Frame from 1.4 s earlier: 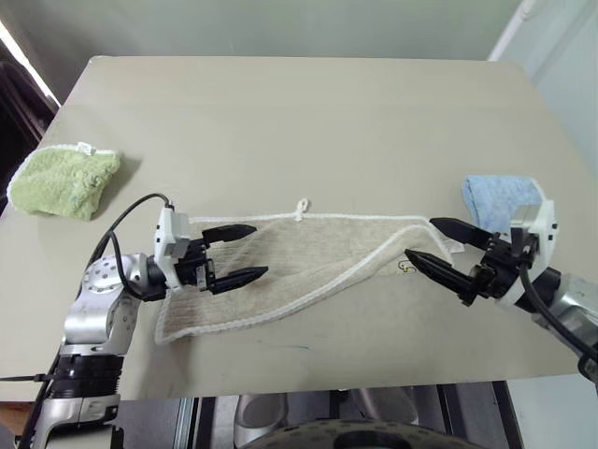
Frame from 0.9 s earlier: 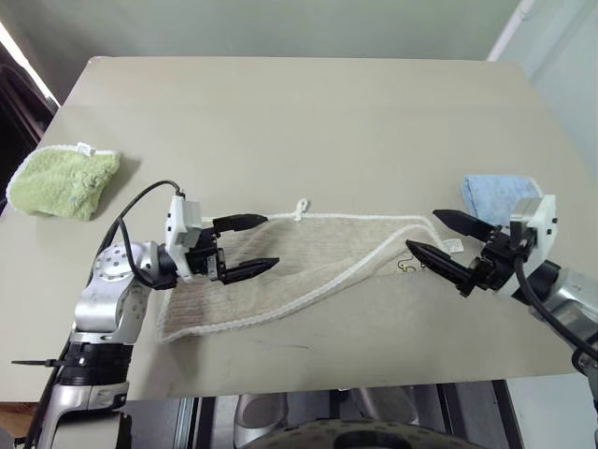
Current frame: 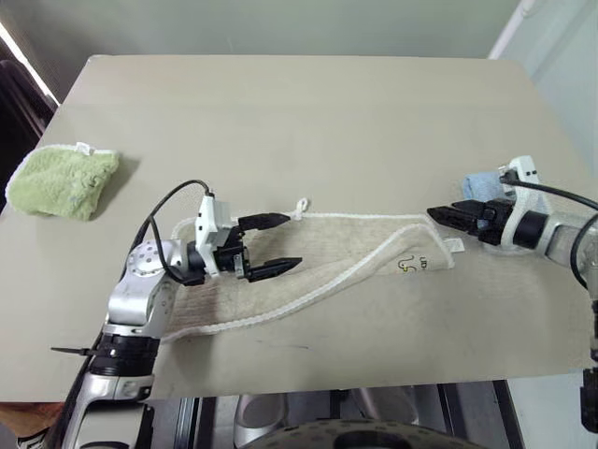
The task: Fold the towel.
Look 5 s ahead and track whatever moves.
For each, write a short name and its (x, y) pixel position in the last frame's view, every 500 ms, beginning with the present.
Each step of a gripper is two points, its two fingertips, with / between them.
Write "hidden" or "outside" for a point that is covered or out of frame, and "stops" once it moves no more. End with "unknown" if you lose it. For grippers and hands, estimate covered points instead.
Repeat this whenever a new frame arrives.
beige towel with white trim: (289, 265) (289, 264) (289, 263) (289, 262) (289, 262) (288, 262) (293, 256) (312, 247) (331, 215) (343, 193) (344, 188)
left gripper: (291, 218)/(303, 259) (291, 220)/(303, 261) (291, 222)/(303, 264) (290, 224)/(303, 266) (289, 226)/(303, 267) (289, 226)/(302, 268) (257, 190)/(278, 226) (205, 170)/(230, 197) (195, 179)/(219, 200) (211, 192)/(231, 213) (220, 195)/(235, 212)
right gripper: (451, 204)/(427, 210) (440, 205)/(421, 210) (429, 207)/(414, 210) (422, 206)/(412, 208) (420, 211)/(412, 213) (412, 212)/(407, 213) (418, 186)/(414, 188) (429, 157)/(424, 161) (450, 81)/(442, 88) (457, 39)/(446, 49) (453, 31)/(442, 42)

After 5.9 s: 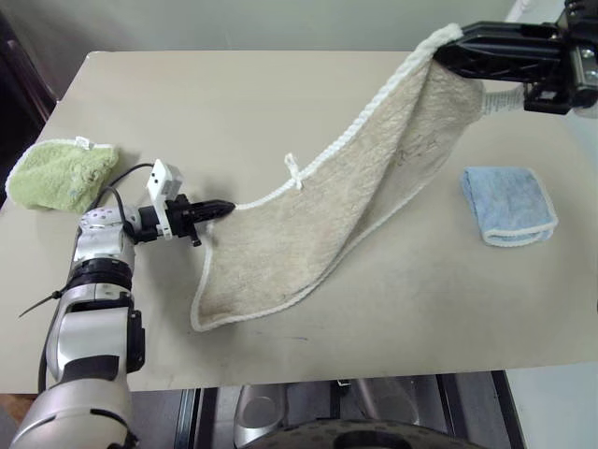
beige towel with white trim: (340, 191) (341, 149) (320, 93) (299, 117) (292, 197) (286, 228) (292, 237) (298, 230) (302, 228) (304, 227) (305, 223)
left gripper: (234, 205)/(235, 207) (195, 123)/(197, 125) (158, 38)/(160, 41) (144, 63)/(146, 65) (145, 162)/(147, 164) (143, 213)/(145, 215) (168, 204)/(169, 206) (180, 182)/(182, 184) (189, 178)/(190, 180) (198, 179)/(200, 180) (201, 177)/(203, 179)
right gripper: (446, 43)/(434, 56) (481, 24)/(473, 31) (485, 9)/(480, 12) (457, 74)/(452, 77) (433, 183)/(427, 186) (432, 253)/(427, 256) (430, 251)/(424, 254) (439, 230)/(434, 233) (430, 224)/(425, 226) (426, 219)/(421, 221) (425, 214)/(420, 216)

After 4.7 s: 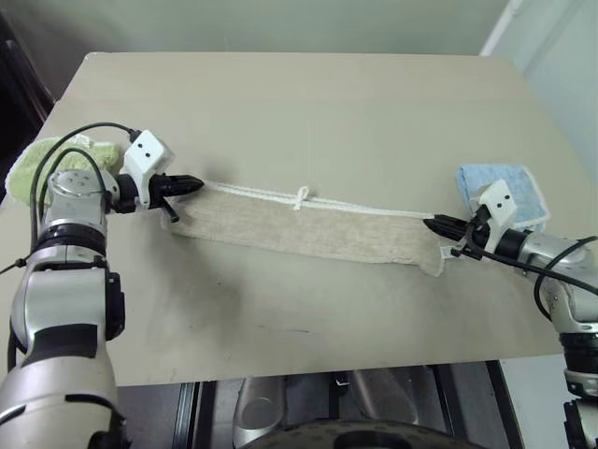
beige towel with white trim: (305, 227) (305, 221) (306, 221) (306, 221) (306, 221) (309, 222) (313, 223) (317, 224) (325, 225) (333, 227) (340, 230)
left gripper: (202, 181)/(204, 183) (200, 175)/(202, 177) (208, 162)/(219, 174) (223, 138)/(243, 163) (248, 126)/(274, 162) (267, 153)/(285, 191) (281, 177)/(292, 218) (291, 198)/(296, 240) (288, 197)/(294, 238) (287, 195)/(293, 236) (285, 192)/(292, 233)
right gripper: (427, 219)/(422, 221) (424, 212)/(419, 213) (425, 214)/(417, 214) (420, 224)/(418, 216) (408, 237)/(412, 220) (415, 248)/(418, 224) (426, 258)/(428, 227) (441, 266)/(439, 229) (449, 263)/(446, 235) (455, 258)/(451, 243) (455, 253)/(452, 249)

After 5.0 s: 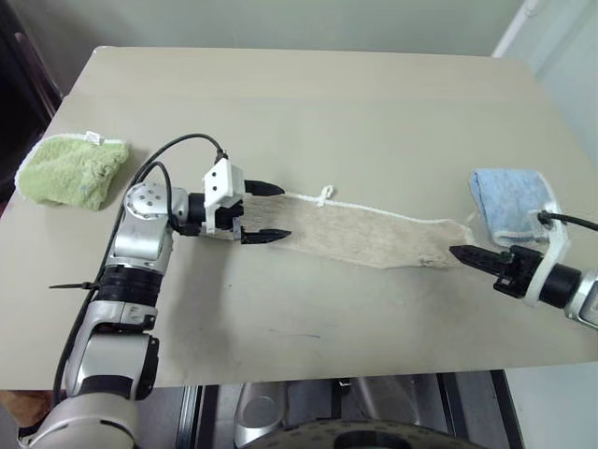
beige towel with white trim: (340, 230) (320, 224) (299, 224) (294, 224) (292, 224) (292, 224) (294, 221) (290, 222) stops
left gripper: (285, 192)/(292, 232) (288, 193)/(295, 234) (286, 194)/(294, 234) (283, 192)/(291, 232) (281, 190)/(290, 230) (281, 189)/(290, 229) (296, 170)/(304, 199) (307, 181)/(311, 188) (328, 215)/(330, 218) (327, 241)/(329, 243) (323, 218)/(324, 234)
right gripper: (452, 252)/(449, 248) (395, 214)/(392, 211) (337, 230)/(335, 229) (316, 236)/(313, 236) (322, 226)/(302, 239) (325, 223)/(300, 239) (343, 200)/(326, 209) (364, 180)/(359, 183) (363, 195)/(360, 196) (353, 210)/(351, 211) (358, 198)/(355, 199)

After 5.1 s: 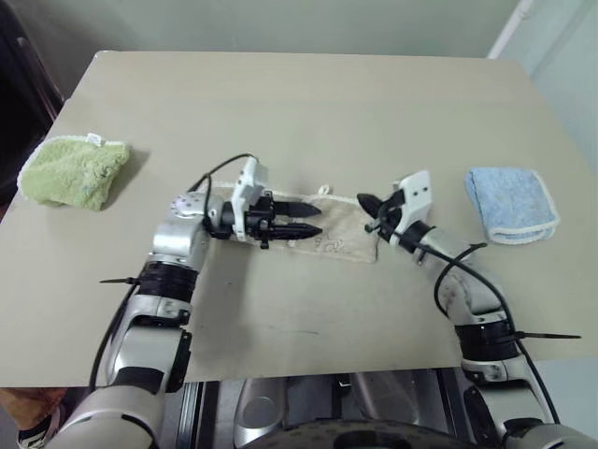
beige towel with white trim: (289, 223) (289, 223) (289, 223) (289, 223) (289, 222) (289, 221) (294, 219) (318, 214) (333, 216) (338, 222) (339, 224)
left gripper: (322, 211)/(323, 231) (252, 198)/(259, 218) (201, 203)/(211, 211) (193, 222)/(202, 208) (193, 225)/(200, 203) (198, 216)/(204, 204) (221, 202)/(225, 198) (305, 179)/(308, 178) (345, 205)/(348, 204) (367, 228)/(369, 227) (355, 220)/(357, 221)
right gripper: (360, 195)/(357, 195) (347, 193)/(335, 214) (334, 200)/(315, 236) (329, 199)/(309, 232) (335, 196)/(312, 227) (342, 195)/(318, 225) (357, 191)/(332, 219) (399, 177)/(370, 203) (427, 181)/(394, 205) (430, 181)/(397, 205) (417, 178)/(390, 196)

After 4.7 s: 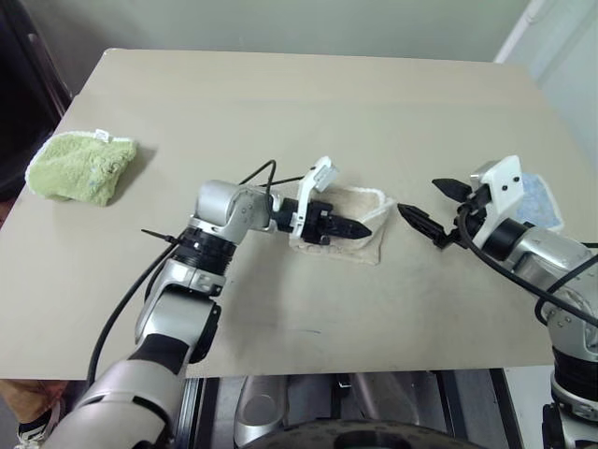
beige towel with white trim: (339, 224) (339, 224) (339, 224) (339, 224) (338, 225) (337, 229) (336, 228) (334, 228) (332, 228) (327, 227) (326, 225)
left gripper: (370, 234)/(372, 233) (345, 210)/(347, 214) (319, 187)/(321, 195) (320, 201)/(322, 206) (330, 230)/(333, 232) (330, 237)/(332, 239) (318, 212)/(320, 214) (307, 210)/(309, 211) (303, 223)/(305, 225) (307, 227)/(309, 229) (313, 228)/(315, 229)
right gripper: (432, 181)/(397, 205) (407, 176)/(385, 190) (383, 171)/(374, 176) (358, 176)/(355, 178) (343, 194)/(340, 196) (345, 206)/(339, 209) (377, 194)/(360, 201) (387, 215)/(371, 217) (380, 231)/(365, 229) (360, 234)/(348, 232) (350, 235)/(344, 234)

